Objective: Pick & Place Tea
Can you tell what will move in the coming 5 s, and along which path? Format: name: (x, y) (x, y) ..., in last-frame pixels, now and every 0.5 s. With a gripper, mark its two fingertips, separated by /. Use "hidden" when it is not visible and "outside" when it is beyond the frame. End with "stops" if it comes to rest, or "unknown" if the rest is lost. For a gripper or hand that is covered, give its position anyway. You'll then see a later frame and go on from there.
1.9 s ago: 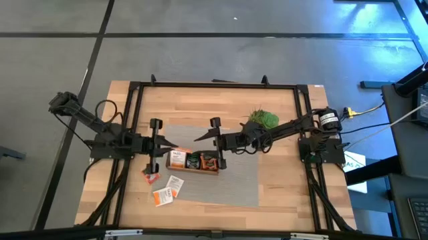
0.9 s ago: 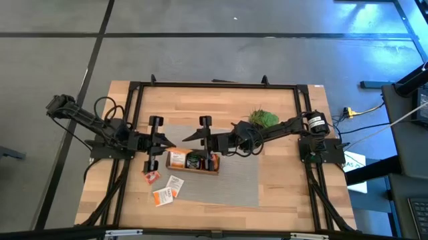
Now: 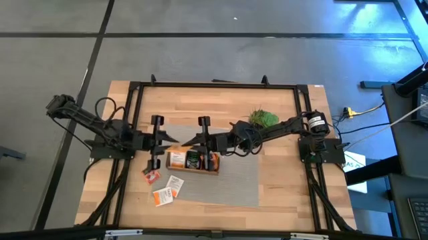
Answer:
orange tea packet: (180, 148) (184, 138) (193, 147) (202, 155) (209, 162) stops
robot's left gripper: (179, 144)/(179, 146) (182, 140)/(181, 147) (177, 144)/(177, 149) (177, 144)/(177, 149) (177, 145)/(177, 151) stops
robot's right gripper: (182, 148)/(182, 148) (190, 139)/(190, 139) (215, 159)/(215, 159) (217, 165)/(217, 165) (219, 165)/(219, 165) (219, 164)/(219, 162) (218, 162)/(219, 158) (221, 162)/(222, 158) (224, 158)/(224, 155) (219, 163)/(220, 155) (217, 170)/(217, 160)

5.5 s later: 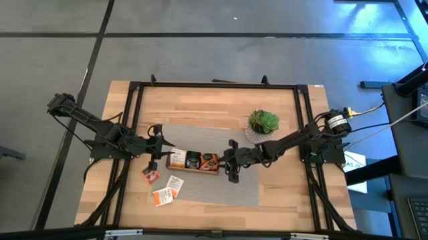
robot's right gripper: (217, 167)/(217, 162) (217, 163)/(217, 163) (219, 160)/(219, 159) (218, 164)/(218, 164) (218, 164)/(218, 162) (219, 164)/(219, 161) (217, 165)/(217, 162) (218, 162)/(218, 162) (219, 164)/(219, 164) (218, 165)/(218, 164) (215, 156)/(215, 153)

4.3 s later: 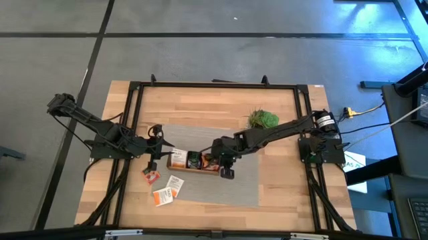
robot's right gripper: (218, 165)/(218, 164) (217, 161)/(217, 158) (212, 155)/(213, 152) (213, 159)/(213, 156) (213, 161)/(213, 159) (211, 160)/(211, 159) (214, 157)/(214, 157) (216, 159)/(216, 159) (216, 162)/(217, 160) (217, 164)/(217, 160) (215, 158)/(215, 153)

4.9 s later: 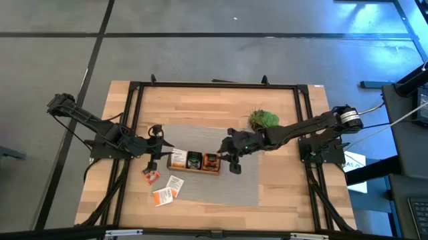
red tea packet: (151, 175) (151, 175) (151, 175) (151, 175) (151, 175) (151, 175) hidden hidden hidden hidden (178, 159)
robot's left gripper: (175, 147)/(174, 153) (174, 159)/(172, 164) (161, 164)/(161, 169) (153, 165)/(155, 169) (148, 166)/(151, 169) (145, 167)/(149, 170) (146, 169)/(149, 172) (148, 170)/(148, 170) (149, 165)/(149, 165) (151, 152)/(151, 152) (179, 152)/(179, 152)
robot's right gripper: (218, 159)/(218, 154) (213, 169)/(212, 164) (212, 166)/(211, 160) (211, 163)/(210, 157) (210, 158)/(209, 153) (210, 158)/(209, 153) (210, 158)/(209, 153) (210, 158)/(209, 153) (210, 158)/(209, 153) (209, 158)/(209, 153) (212, 171)/(211, 166)

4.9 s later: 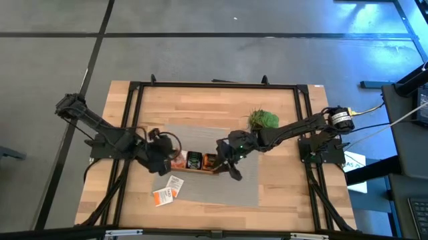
red tea packet: (177, 160) (185, 155) (194, 151) (201, 147) (204, 146) (208, 153) (212, 161) (213, 176) (210, 173) (208, 166) (207, 164)
robot's left gripper: (172, 151)/(172, 151) (192, 147)/(192, 147) (196, 140)/(196, 140) (199, 139)/(199, 139) (200, 137)/(200, 137) (200, 138)/(200, 138) (190, 137)/(191, 140) (184, 134)/(185, 137) (184, 134)/(185, 138) (186, 142)/(186, 145) (185, 143)/(186, 146)
robot's right gripper: (213, 173)/(211, 168) (210, 164)/(209, 159) (201, 146)/(203, 136) (200, 141)/(202, 134) (200, 140)/(201, 137) (202, 139)/(202, 138) (208, 147)/(208, 147) (217, 176)/(217, 176) (211, 170)/(211, 170) (211, 163)/(211, 163) (210, 161)/(210, 160)

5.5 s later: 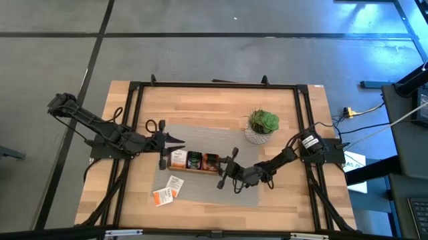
robot's left gripper: (185, 143)/(186, 146) (182, 151)/(181, 154) (170, 177)/(169, 180) (164, 187)/(164, 189) (165, 191)/(166, 194) (165, 191)/(166, 194) (166, 190)/(166, 190) (170, 189)/(170, 189) stops
robot's right gripper: (209, 162)/(211, 158) (211, 168)/(212, 160) (211, 162)/(212, 154) (211, 157)/(211, 149) (210, 154)/(211, 146) (210, 154)/(211, 146) (210, 154)/(211, 146) (208, 153)/(209, 145) (206, 159)/(205, 151) (202, 166)/(203, 157) (196, 193)/(198, 186)

